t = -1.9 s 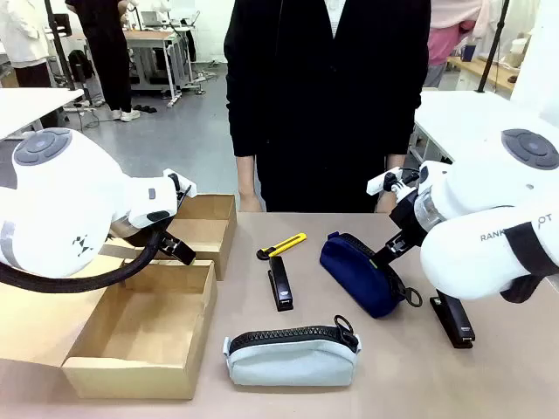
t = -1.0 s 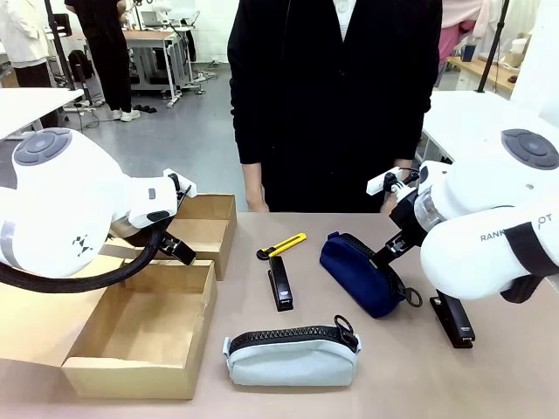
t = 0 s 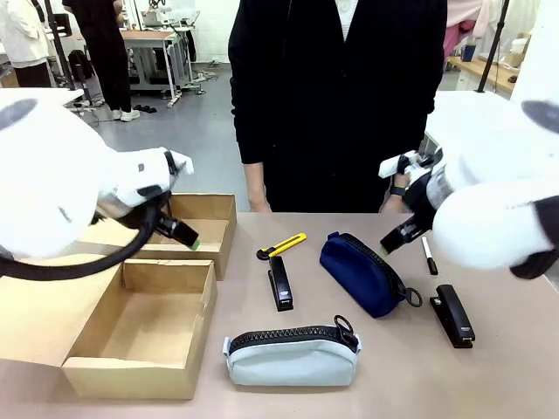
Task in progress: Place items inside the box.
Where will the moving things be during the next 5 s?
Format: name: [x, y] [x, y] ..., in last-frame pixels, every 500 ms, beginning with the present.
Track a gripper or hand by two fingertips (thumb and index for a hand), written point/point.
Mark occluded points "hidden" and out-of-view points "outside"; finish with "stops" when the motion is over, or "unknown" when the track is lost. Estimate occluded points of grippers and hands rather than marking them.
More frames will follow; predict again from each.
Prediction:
black stapler: [453, 316] [453, 316] [453, 316] [453, 316] [453, 316] [453, 315] [452, 313] [423, 266] [341, 188] [262, 185] [205, 219]
hand on the left: [272, 216]/[265, 230] [272, 217]/[265, 230] [272, 217]/[264, 230] [271, 217]/[264, 230] [270, 217]/[263, 230] [269, 216]/[262, 229] [267, 216]/[260, 228] [280, 204]/[275, 215] [298, 178]/[293, 190] [271, 173]/[260, 187] [219, 197]/[200, 205]
hand on the right: [380, 216]/[387, 228] [379, 216]/[386, 228] [378, 216]/[385, 228] [377, 215]/[384, 228] [378, 216]/[385, 229] [393, 229]/[400, 246] [422, 277]/[437, 301] [411, 260]/[427, 285] [351, 183]/[357, 203] [334, 179]/[337, 198] [359, 205]/[364, 219]
robot's left gripper: [202, 245]/[172, 229] [119, 187]/[98, 194] outside outside outside outside stops
robot's right gripper: [420, 233]/[387, 249] [509, 198]/[474, 185] outside outside outside outside outside outside outside outside [515, 244]/[485, 225]

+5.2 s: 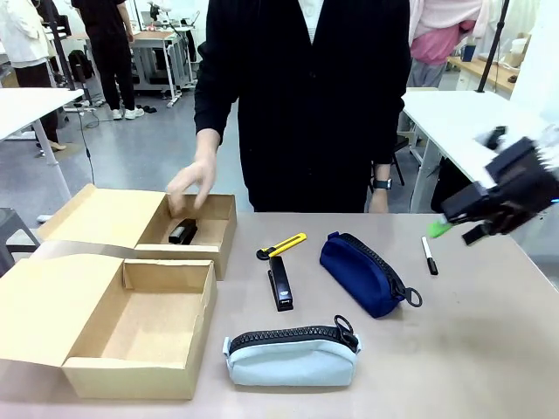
yellow utility knife: [281, 246] [281, 246] [281, 246] [281, 246] [281, 246] [281, 246] [279, 236] [247, 198] [174, 215] [168, 231] [169, 236]
navy blue pencil case: [363, 274] [363, 274] [363, 274] [363, 274] [363, 274] [364, 274] [378, 269] [459, 242] [537, 226] [502, 219] [366, 233]
hand on the left: [197, 206]/[176, 212] [218, 208]/[206, 218] [237, 210]/[230, 224] [246, 211]/[238, 224] [257, 212]/[250, 225] [284, 203]/[284, 215] [283, 228]/[288, 241] [248, 192]/[246, 206] [183, 207]/[174, 216] [189, 212]/[172, 222] [242, 192]/[227, 201]
robot's right gripper: [471, 243]/[436, 233] [413, 245]/[377, 247] [385, 252]/[351, 257] [383, 261]/[350, 269] [368, 267]/[361, 269] [368, 268]/[361, 270] [369, 265]/[367, 265] [451, 238]/[447, 238] [554, 213]/[551, 210] [533, 207]/[530, 204] [370, 230]/[366, 227]

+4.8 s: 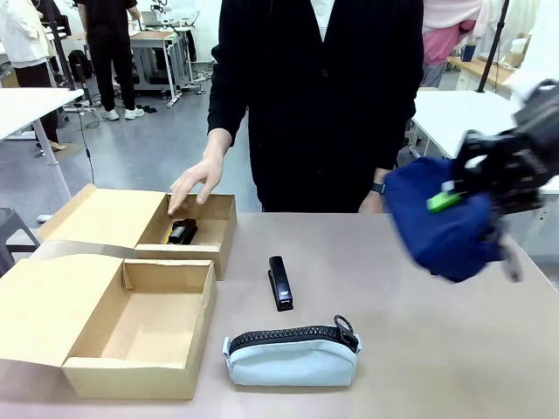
navy blue pencil case: [444, 220] [278, 250] [233, 266] [220, 274] [169, 292] [128, 303] [101, 305] [119, 311] [138, 314] [144, 314] [143, 312]
white marker with black cap: [429, 256] [429, 256] [429, 256] hidden hidden [429, 256] [429, 256] [429, 256] [431, 256] [424, 244] [410, 225]
hand on the left: [200, 203]/[171, 213] [276, 185]/[274, 194] [242, 205]/[236, 217] [234, 207]/[227, 220] outside outside outside outside outside outside outside
hand on the right: [358, 214]/[365, 226] outside outside outside outside outside [362, 212]/[371, 220] [397, 226]/[407, 233] [414, 237]/[426, 249] [409, 234]/[421, 248] [400, 220]/[410, 232]
robot's right gripper: [437, 212]/[433, 209] [281, 238]/[278, 235] [260, 242]/[257, 239] [226, 256]/[221, 254] [174, 247]/[169, 246] [150, 289]/[146, 288] [118, 280]/[114, 279] [135, 294]/[131, 294] [153, 300]/[150, 299] [158, 310]/[149, 309] [162, 309]/[135, 306]

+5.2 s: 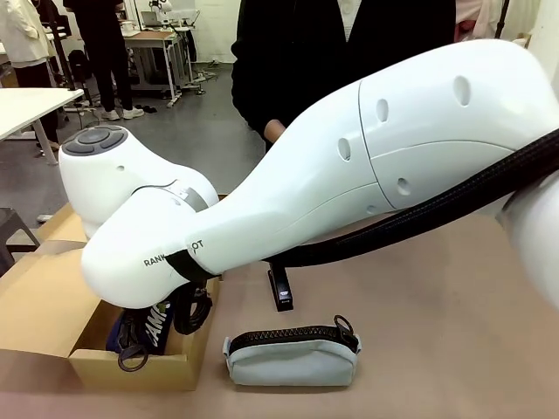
hand on the left: outside outside [215, 224]/[204, 233] [216, 233]/[207, 241] [215, 224]/[200, 236] [271, 187]/[265, 203] [259, 212]/[253, 224] [250, 211]/[245, 224] [241, 210]/[236, 224] [232, 209]/[227, 223] [273, 201]/[271, 215]
hand on the right: outside outside [365, 214]/[372, 226] outside outside outside [352, 215]/[359, 227] [353, 215]/[360, 227] [353, 215]/[360, 228] [354, 216]/[361, 228] [362, 216]/[369, 228]
robot's right gripper: [170, 306]/[124, 301] [167, 293]/[117, 288] [168, 302]/[100, 308] [290, 332]/[221, 329] [278, 325]/[210, 318] [393, 269]/[352, 221] [544, 231]/outside outside outside outside [515, 270]/[508, 214]

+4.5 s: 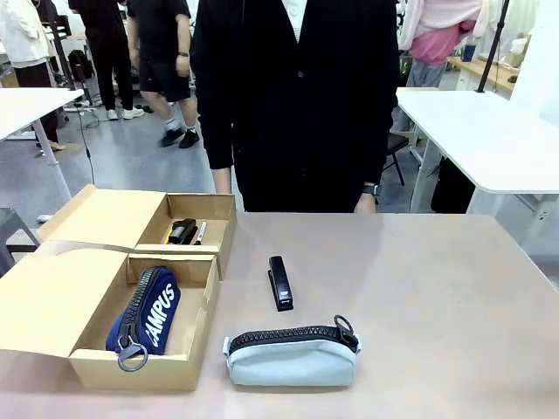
light blue pencil case: [293, 356] [293, 356] [293, 356] [293, 355] [292, 271] [272, 218] [240, 222] [208, 226] stops
hand on the left: [232, 209]/[227, 223] [273, 201]/[271, 215] [310, 219]/[313, 238] [309, 304]/[317, 332] [292, 240]/[292, 265] [267, 192]/[259, 210] [237, 207]/[225, 220] [206, 223]/[192, 230] [217, 222]/[202, 222] [241, 191]/[220, 196] [260, 209]/[254, 219]
hand on the right: [354, 216]/[361, 228] [362, 216]/[369, 228] [371, 215]/[378, 227] [376, 213]/[383, 225] [376, 214]/[382, 226] outside outside outside outside outside outside
robot's right gripper: outside [515, 270]/[508, 214] [472, 260]/[442, 217] outside outside outside [457, 272]/[418, 236] [370, 275]/[322, 258] [386, 272]/[340, 253] [346, 281]/[300, 278] [314, 281]/[272, 284]

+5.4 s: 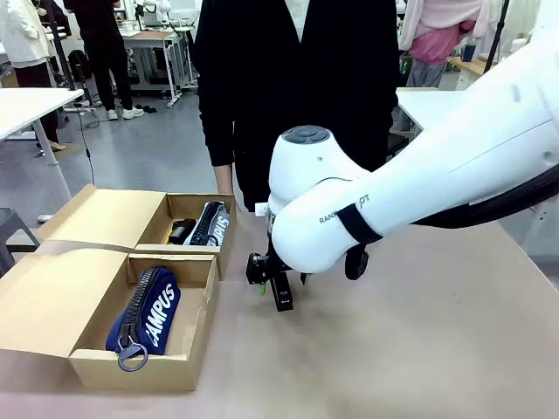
black stapler: [280, 283] [280, 283] [281, 283] [284, 283] [313, 275] [330, 305] [335, 316] [248, 299] [168, 326] [220, 284] [314, 303]
cardboard box with hinged lid: [153, 229] [153, 229] [153, 229] [153, 229] [153, 229] [153, 229] [153, 223] [185, 223] hidden [184, 232] [184, 233]
hand on the left: [236, 209]/[230, 223] [241, 211]/[235, 225] [248, 212]/[241, 226] [258, 213]/[251, 225] [229, 191]/[219, 193] [185, 171]/[152, 180] [176, 170]/[145, 180] [196, 133]/[183, 171] outside outside [233, 192]/[223, 193]
hand on the right: outside outside outside outside [243, 156]/[245, 171] [128, 203]/[112, 227] [110, 209]/[97, 236] [185, 198]/[168, 216] outside outside [216, 218]/[219, 241]
robot's right gripper: [305, 283]/[265, 289] [295, 291]/[273, 295] [289, 294]/[284, 295] [294, 292]/[279, 294] [319, 284]/[301, 284] [336, 318]/[313, 314] [341, 329]/[317, 325] [268, 310]/[245, 302] [183, 330]/[160, 323] [232, 293]/[212, 284] [329, 319]/[306, 310]

